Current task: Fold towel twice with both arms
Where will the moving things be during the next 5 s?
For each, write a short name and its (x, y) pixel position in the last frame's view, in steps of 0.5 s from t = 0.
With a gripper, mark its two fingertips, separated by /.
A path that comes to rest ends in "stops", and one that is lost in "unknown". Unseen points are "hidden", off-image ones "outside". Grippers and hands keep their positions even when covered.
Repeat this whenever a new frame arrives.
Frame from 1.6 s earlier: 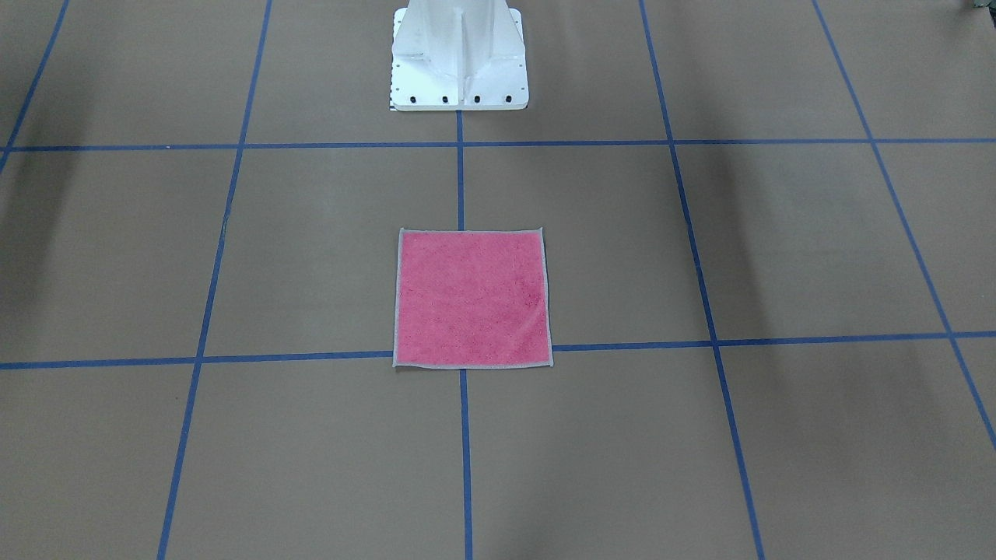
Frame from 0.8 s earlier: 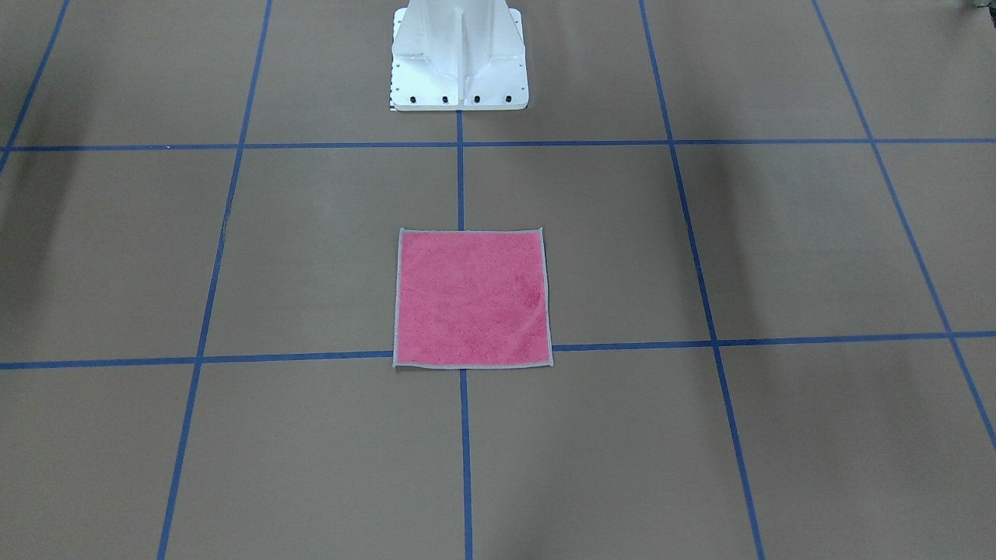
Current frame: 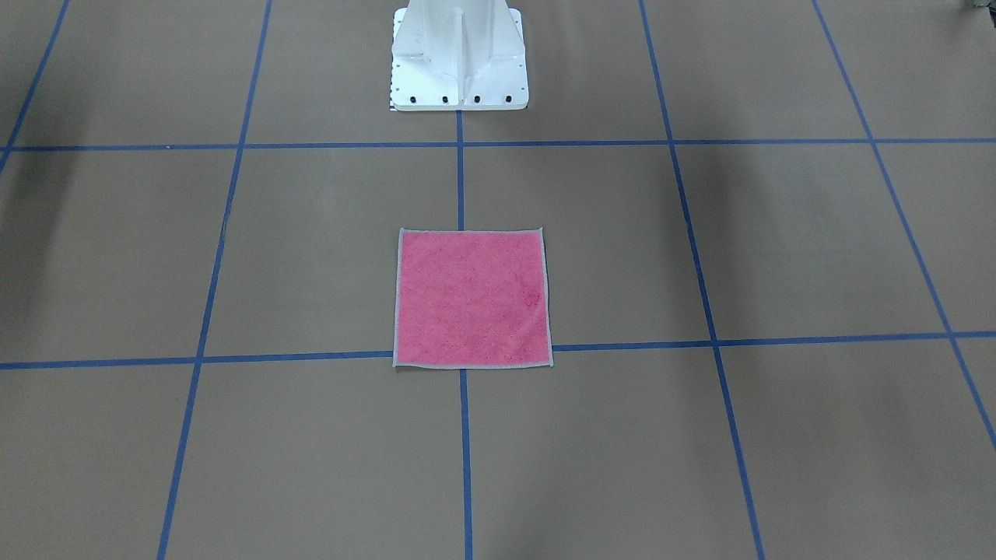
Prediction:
robot's left gripper: outside outside (986, 256)/(931, 241) (890, 258)/(849, 254) (784, 256)/(751, 258) (667, 244)/(637, 249) (604, 236)/(575, 244) (573, 244)/(540, 255) (556, 238)/(524, 249) (544, 237)/(524, 244) (542, 237)/(527, 242)
robot's right gripper: outside outside outside (72, 261)/(24, 264) (176, 242)/(137, 235) (255, 228)/(222, 217) (316, 211)/(287, 201) (343, 202)/(313, 195) stops

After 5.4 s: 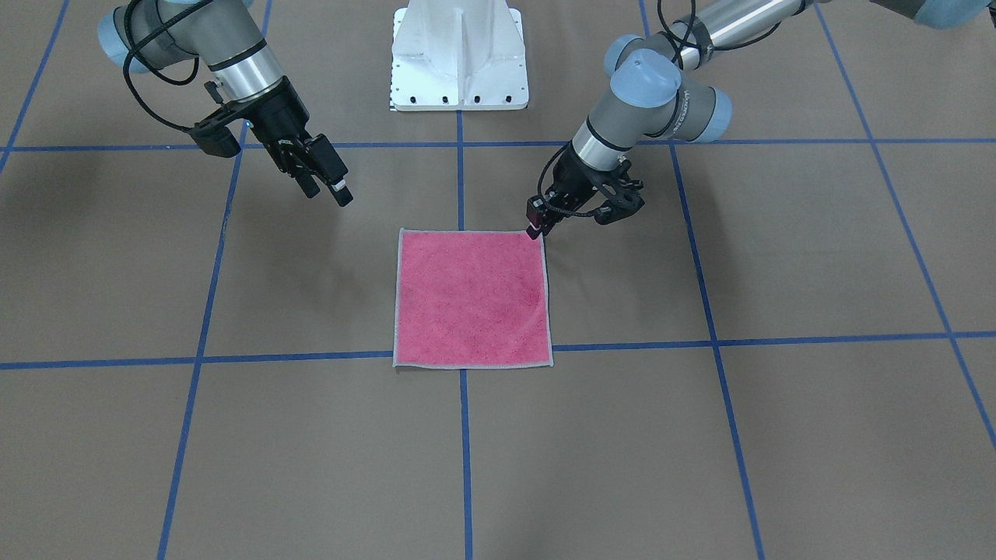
robot's right gripper: (347, 204)/(316, 197) (347, 207)/(316, 199) (371, 224)/(339, 214) (408, 240)/(376, 227) (412, 248)/(391, 238) (411, 244)/(389, 233) (414, 238)/(391, 226) (414, 236)/(399, 227) (410, 235)/(402, 230) stops

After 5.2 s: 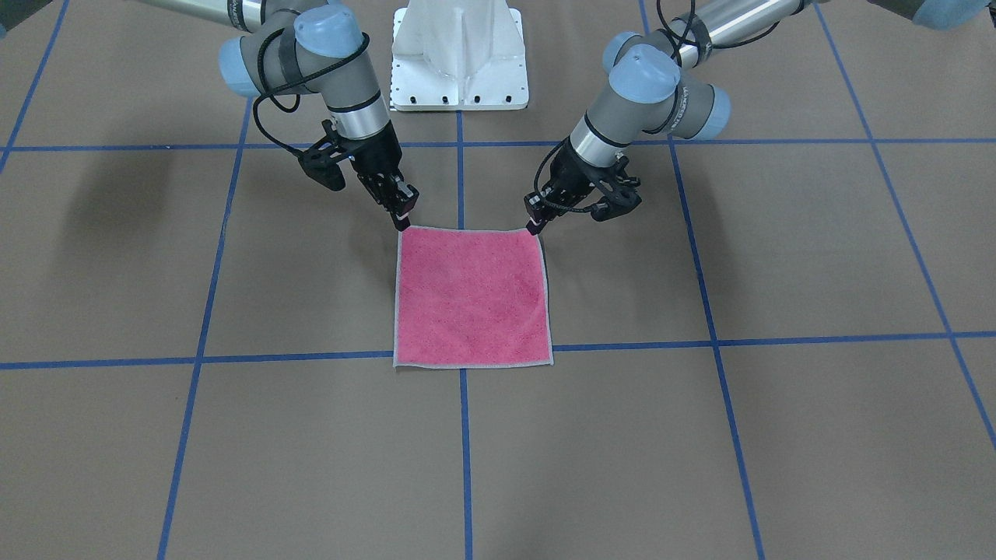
pink and grey towel: (472, 297) (466, 281) (460, 264) (457, 273) (455, 282) (455, 290) (454, 296) stops
robot's left gripper: (529, 235)/(529, 235) (524, 220)/(523, 220) (528, 202)/(528, 202) (529, 217)/(529, 217) (518, 249)/(518, 249) (517, 266)/(517, 266) (524, 275)/(524, 276) (526, 279)/(526, 279) (523, 285)/(522, 285) (525, 294)/(525, 294) (540, 305)/(530, 310)
robot's right gripper: (404, 229)/(404, 228) (392, 211)/(392, 211) (387, 192)/(387, 192) (379, 219)/(379, 219) (373, 234)/(373, 234) (368, 253)/(368, 253) (376, 268)/(376, 268) (375, 286)/(375, 286) (376, 288)/(375, 288) (375, 291)/(375, 291) (381, 308)/(370, 301)

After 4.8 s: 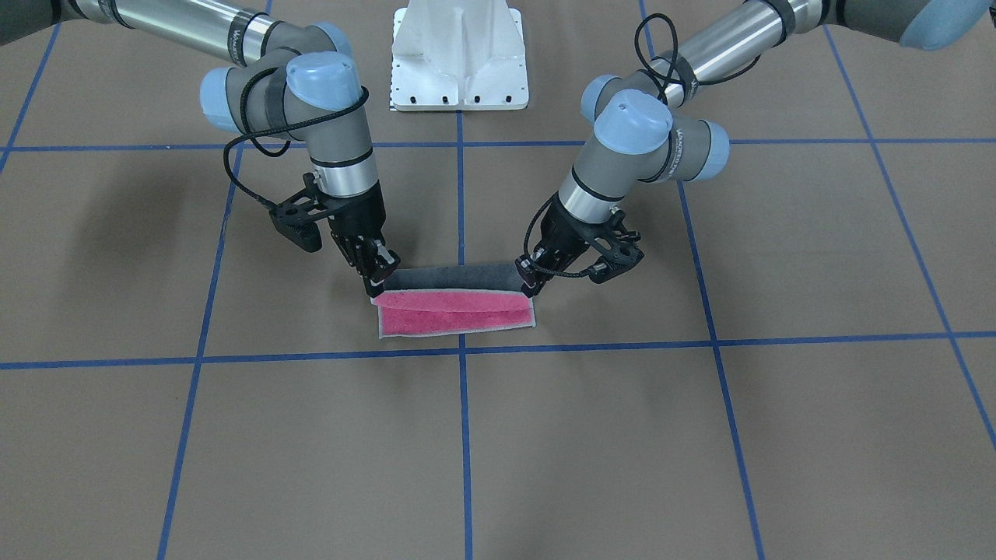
robot's left gripper: (530, 298)/(528, 299) (548, 309)/(526, 319) (549, 301)/(516, 316) (545, 281)/(506, 296) (536, 267)/(499, 281) (531, 270)/(504, 280) (529, 271)/(506, 279) (530, 270)/(507, 279) (531, 270)/(509, 279) stops
robot's right gripper: (378, 298)/(375, 296) (380, 317)/(361, 303) (374, 327)/(336, 305) (329, 337)/(276, 322) (281, 343)/(221, 335) (261, 344)/(200, 338) stops

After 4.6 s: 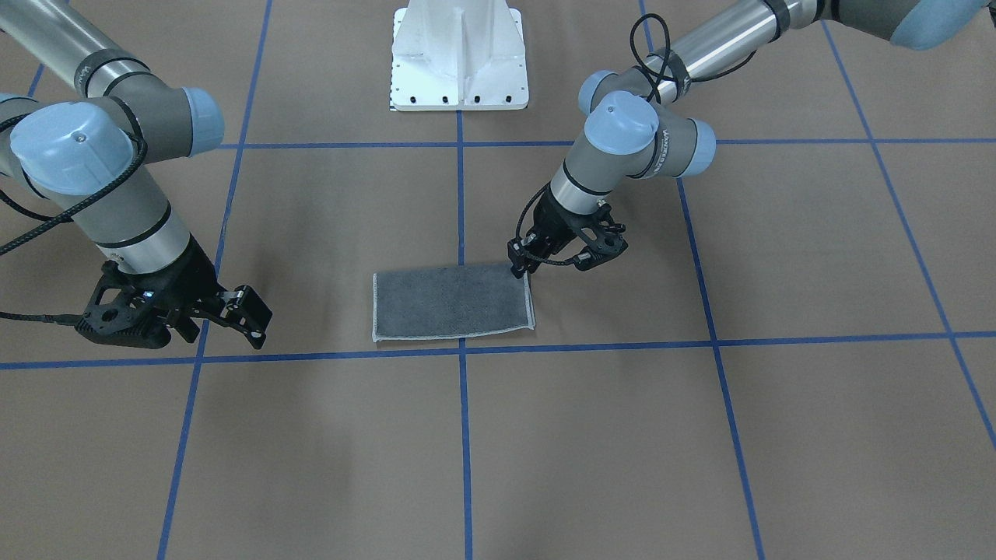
pink and grey towel: (453, 302) (453, 302) (453, 302) (453, 302) (453, 302) (453, 302) (450, 303) (447, 304) (442, 305) (427, 310) (413, 314)
robot's left gripper: (526, 273)/(513, 278) (528, 273)/(517, 278) (529, 273)/(518, 277) (527, 272)/(516, 276) (527, 272)/(516, 276) (523, 273)/(519, 275) (516, 272)/(515, 272) (501, 270)/(500, 271) (480, 268)/(480, 268) (443, 278)/(442, 278) (400, 288)/(399, 288)
robot's right gripper: (260, 343)/(199, 338) (261, 343)/(200, 338) (261, 343)/(200, 337) (261, 343)/(200, 337) (261, 342)/(199, 337) (260, 343)/(199, 338) (261, 343)/(199, 338) (259, 344)/(197, 339) (250, 348)/(188, 342) (225, 356)/(162, 350) (199, 360)/(135, 354)

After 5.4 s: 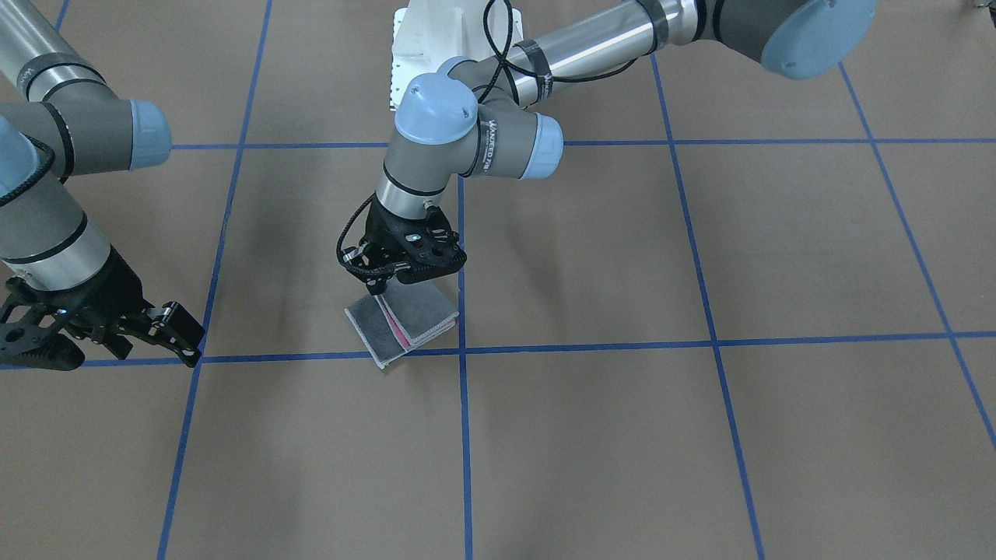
robot's left gripper: (370, 295)/(370, 295) (361, 296)/(360, 296) (355, 299)/(353, 299) (376, 287)/(331, 295) (447, 270)/(382, 277) (600, 281)/(534, 280) (813, 309)/(742, 296) (994, 292)/(918, 275) outside outside outside
robot's right gripper: (195, 361)/(131, 354) (194, 361)/(130, 354) (193, 360)/(129, 353) (190, 360)/(126, 354) (134, 374)/(63, 373) (22, 378)/outside outside outside outside outside outside

